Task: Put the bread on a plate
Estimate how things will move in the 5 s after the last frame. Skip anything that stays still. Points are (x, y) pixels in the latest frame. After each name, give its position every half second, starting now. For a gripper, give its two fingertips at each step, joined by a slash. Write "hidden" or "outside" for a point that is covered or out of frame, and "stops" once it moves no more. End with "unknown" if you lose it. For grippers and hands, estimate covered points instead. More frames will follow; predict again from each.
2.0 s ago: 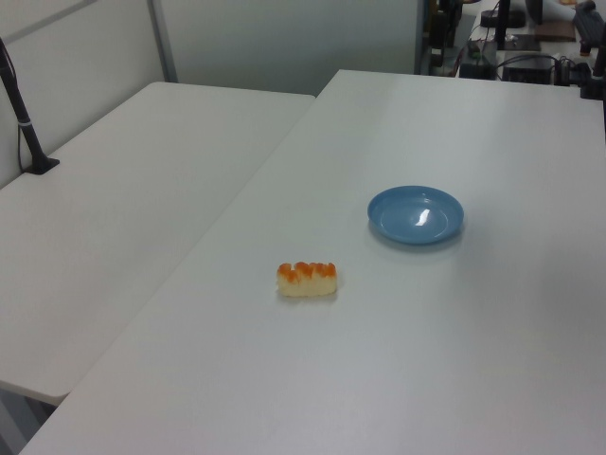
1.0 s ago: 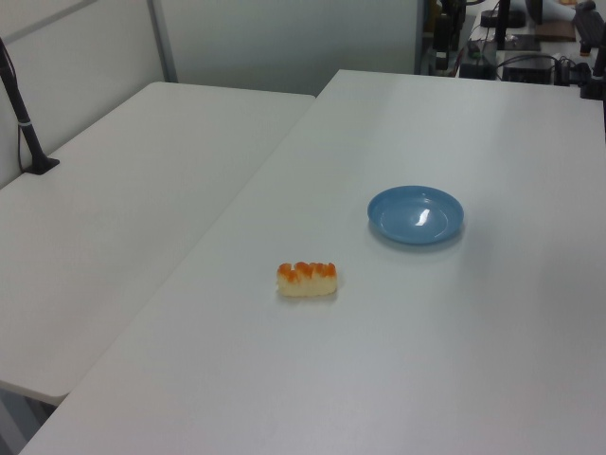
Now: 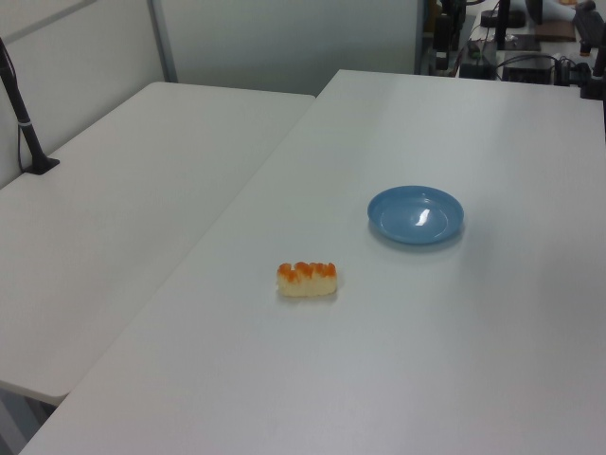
gripper: (453, 50)/(442, 69) (453, 50)/(442, 68) (453, 50)/(442, 68) (453, 50)/(442, 68) (453, 50)/(442, 68) (451, 57)/(441, 76) (452, 62)/(441, 81) (440, 89)/(425, 105) (387, 160)/(377, 181) (352, 182)/(347, 208) (318, 206)/(314, 235)

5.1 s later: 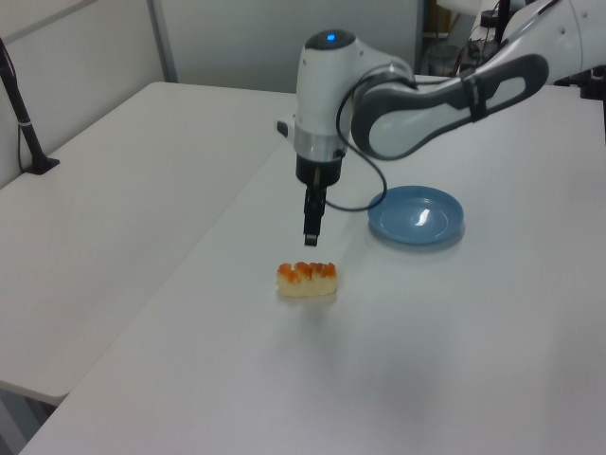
bread roll with orange top: (307, 280) (307, 280) (307, 280) (306, 282) (304, 281) (308, 236) (361, 145) (405, 128) (410, 161) (415, 193) (419, 214)
gripper: (316, 211)/(312, 241) (314, 249)/(306, 279) (315, 259)/(306, 289) (314, 269)/(308, 292) (311, 271)/(307, 286) (314, 227)/(309, 241) (366, 136)/(359, 147) (416, 108)/(409, 120) (418, 149)/(412, 162) (422, 179)/(415, 191) (426, 172)/(410, 197)

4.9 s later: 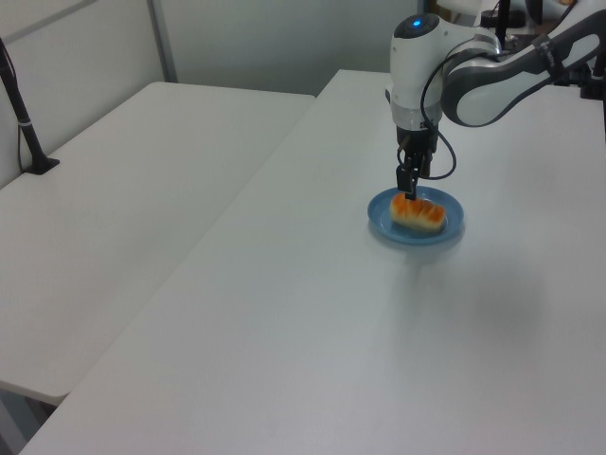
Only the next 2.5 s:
gripper: (424, 176)/(412, 197) (426, 163)/(408, 190) (452, 61)/(433, 82) (471, 12)/(460, 29) (459, 15)/(444, 31) (462, 21)/(450, 38)

